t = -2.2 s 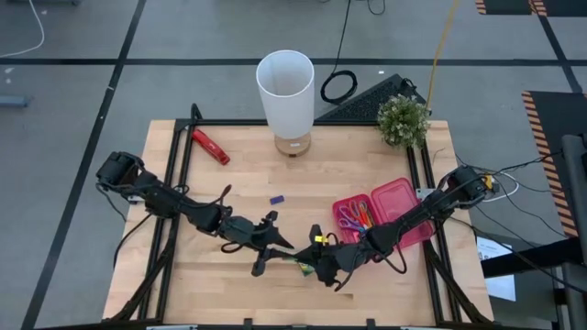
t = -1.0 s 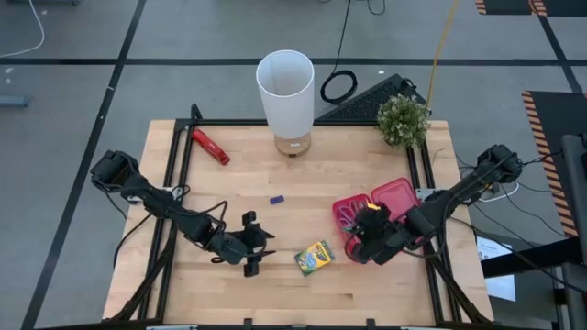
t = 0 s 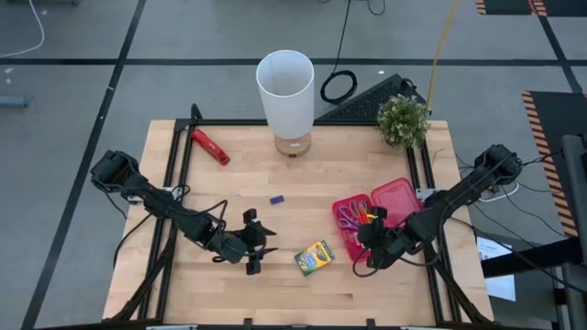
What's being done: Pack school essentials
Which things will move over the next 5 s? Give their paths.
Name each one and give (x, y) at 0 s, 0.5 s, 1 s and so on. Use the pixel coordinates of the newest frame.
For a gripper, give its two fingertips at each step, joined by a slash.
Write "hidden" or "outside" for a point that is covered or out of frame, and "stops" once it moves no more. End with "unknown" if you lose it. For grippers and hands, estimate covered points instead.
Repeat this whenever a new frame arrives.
robot's left gripper: (277, 234)/(278, 248) (278, 234)/(279, 248) (278, 234)/(279, 248) (277, 231)/(279, 244) (277, 230)/(279, 244) (276, 224)/(278, 237) (270, 196)/(273, 208) (269, 193)/(271, 204) (271, 194)/(273, 205) (273, 196)/(275, 205) (274, 199)/(275, 204)
robot's right gripper: (358, 238)/(358, 237) (359, 238)/(359, 236) (356, 246)/(358, 237) (359, 246)/(361, 239) (356, 247)/(357, 246) (356, 243)/(356, 243) (347, 240)/(347, 240) stops

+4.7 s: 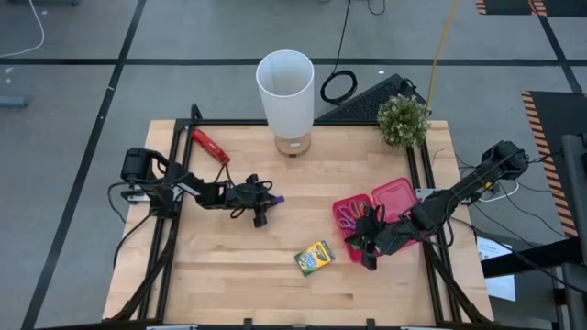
blue eraser: (277, 200) (277, 200) (280, 204) (285, 219) (286, 238) (286, 248) (286, 249) (291, 250) (307, 253) (331, 254) (346, 247)
robot's left gripper: (274, 199)/(275, 205) (275, 199)/(276, 205) (278, 201)/(279, 207) (282, 216)/(281, 222) (285, 241)/(282, 248) (286, 244)/(284, 251) (286, 246)/(283, 252) (286, 244)/(283, 253) (285, 224)/(281, 240) (285, 215)/(282, 231) (284, 218)/(282, 234)
robot's right gripper: (344, 241)/(344, 241) (343, 242)/(343, 242) (336, 236)/(336, 235) (313, 247)/(313, 240) (295, 254)/(294, 242) (293, 254)/(292, 247) (289, 251)/(289, 248) (289, 251)/(289, 250) (298, 258)/(298, 257) (332, 255)/(332, 254) (358, 247)/(358, 246)

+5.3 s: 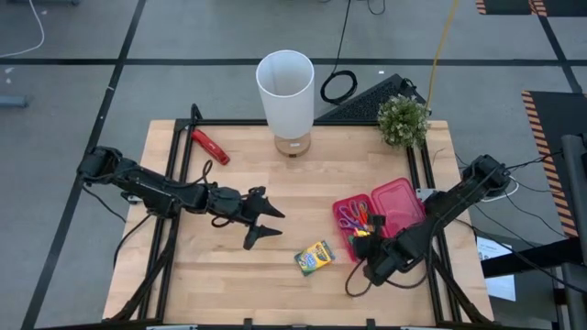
robot's left gripper: (285, 217)/(282, 233) (285, 217)/(282, 233) (285, 217)/(282, 233) (285, 217)/(282, 233) (282, 224)/(280, 241) (276, 224)/(276, 240) (270, 232)/(270, 249) (270, 232)/(270, 249) (270, 232)/(270, 249) (272, 227)/(272, 243) (273, 227)/(272, 244)
robot's right gripper: (358, 243)/(358, 241) (357, 237)/(357, 236) (358, 243)/(359, 236) (353, 258)/(354, 247) (337, 255)/(337, 245) (321, 258)/(319, 239) (315, 266)/(309, 243) (315, 269)/(310, 245) stops

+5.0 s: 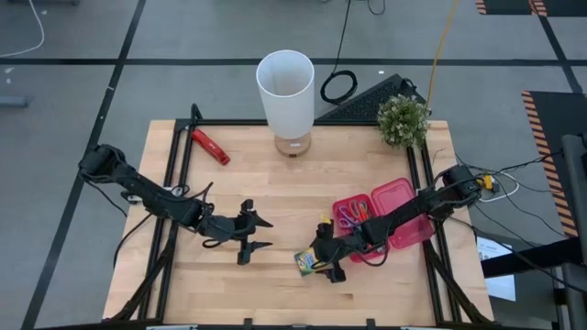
yellow crayon box: (315, 259) (315, 259) (315, 259) (315, 259) (315, 259) (314, 259) (319, 254) (339, 246) (357, 240) (364, 237) (365, 235)
robot's right gripper: (314, 272)/(309, 247) (316, 271)/(311, 247) (316, 269)/(311, 247) (316, 270)/(311, 247) (315, 270)/(311, 247) (315, 269)/(311, 249) (317, 266)/(314, 246) (343, 254)/(343, 234) (358, 252)/(360, 231) (365, 248)/(367, 227) (366, 247)/(367, 227)

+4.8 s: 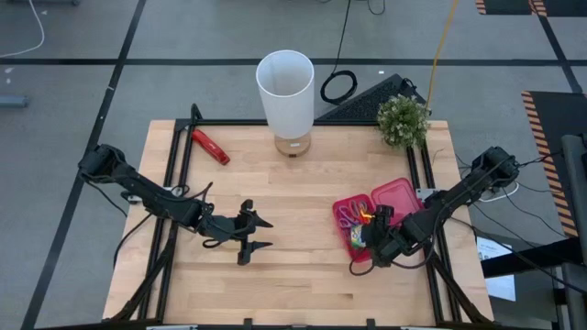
robot's left gripper: (273, 227)/(273, 244) (273, 227)/(273, 244) (273, 227)/(273, 244) (273, 227)/(273, 244) (274, 226)/(273, 243) (274, 226)/(274, 243) (275, 227)/(274, 244) (276, 224)/(275, 241) (280, 213)/(280, 231) (275, 197)/(276, 202) (266, 195)/(266, 196)
robot's right gripper: (368, 246)/(370, 225) (363, 246)/(365, 224) (362, 243)/(366, 221) (367, 239)/(372, 220) (367, 241)/(372, 222) (365, 237)/(370, 218) (355, 234)/(359, 214) (354, 226)/(354, 206) (355, 224)/(354, 209) (363, 207)/(363, 206) (364, 203)/(364, 203)

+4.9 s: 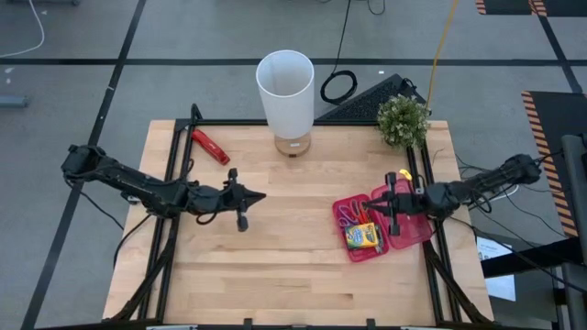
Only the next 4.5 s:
robot's left gripper: (267, 195)/(267, 196) (266, 194)/(266, 194) (266, 193)/(266, 193) (266, 193)/(266, 193) (266, 193)/(267, 194) (265, 194)/(266, 195) (256, 191)/(256, 193) (246, 196)/(246, 198) (241, 201)/(241, 202) (235, 197)/(235, 199)

